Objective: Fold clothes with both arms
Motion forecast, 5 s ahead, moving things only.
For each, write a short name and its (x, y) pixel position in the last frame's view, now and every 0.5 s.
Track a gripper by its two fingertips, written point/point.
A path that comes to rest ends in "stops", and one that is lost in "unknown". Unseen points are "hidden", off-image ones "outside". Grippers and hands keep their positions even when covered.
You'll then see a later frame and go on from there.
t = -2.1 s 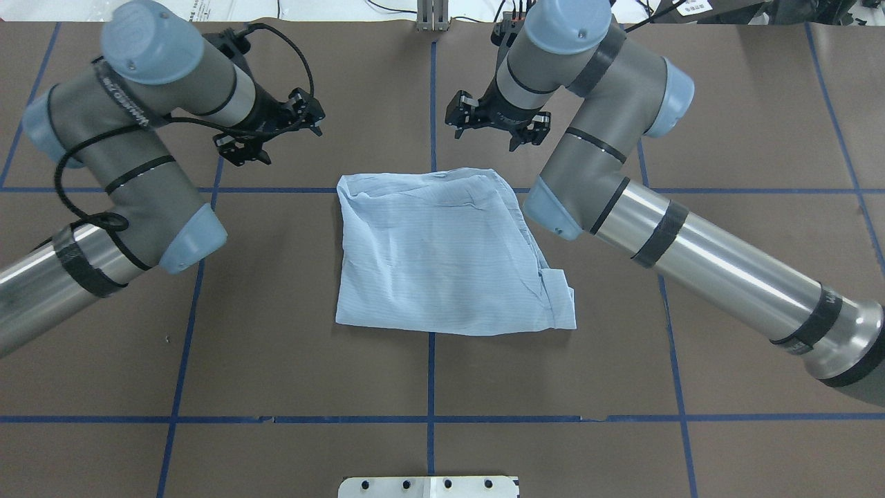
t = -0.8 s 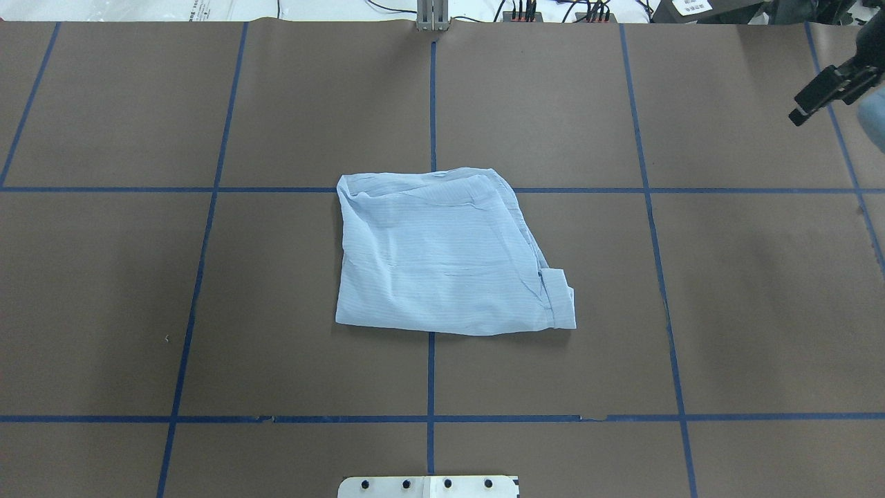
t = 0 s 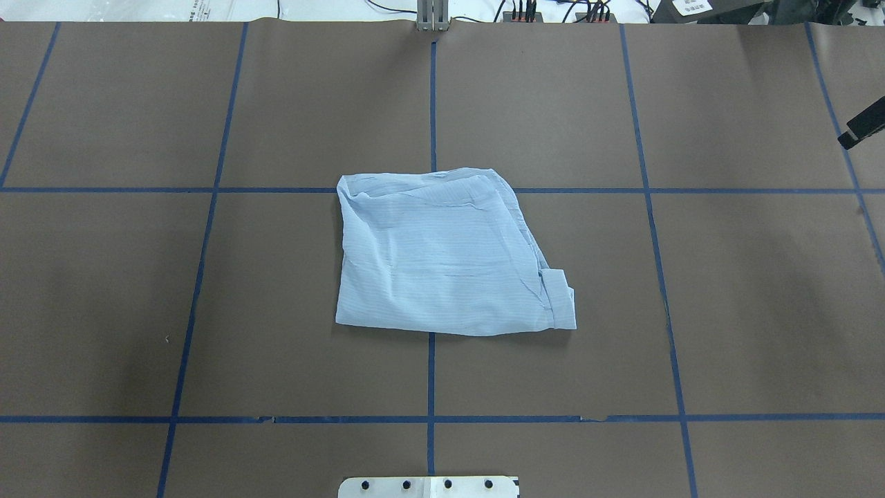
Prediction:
robot's right gripper: (846, 146)/outside (869, 153)/outside outside outside outside outside outside outside outside stops

